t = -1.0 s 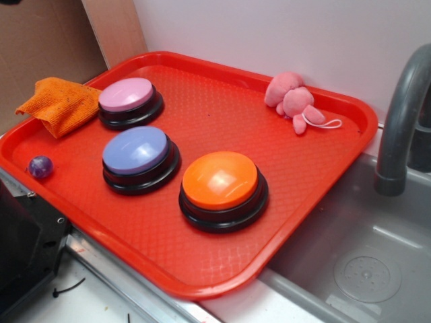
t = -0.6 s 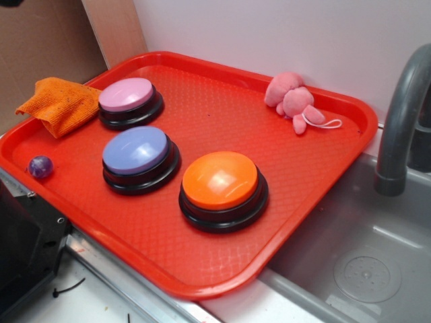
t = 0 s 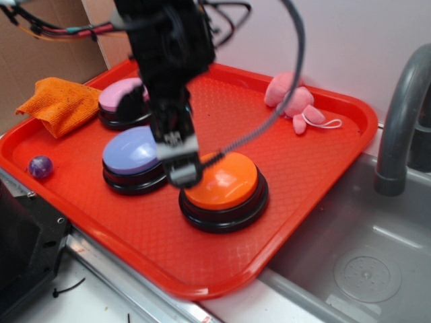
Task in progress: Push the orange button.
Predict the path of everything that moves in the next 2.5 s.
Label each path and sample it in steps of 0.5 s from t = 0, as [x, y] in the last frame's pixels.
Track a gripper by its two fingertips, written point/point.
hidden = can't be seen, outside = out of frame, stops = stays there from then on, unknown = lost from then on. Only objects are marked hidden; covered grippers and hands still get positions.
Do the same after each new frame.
robot's right gripper: [176, 129]/[183, 175] [232, 177]/[231, 227] [222, 171]/[220, 218] [200, 139]/[197, 183] [187, 114]/[188, 157] [169, 102]/[172, 143]

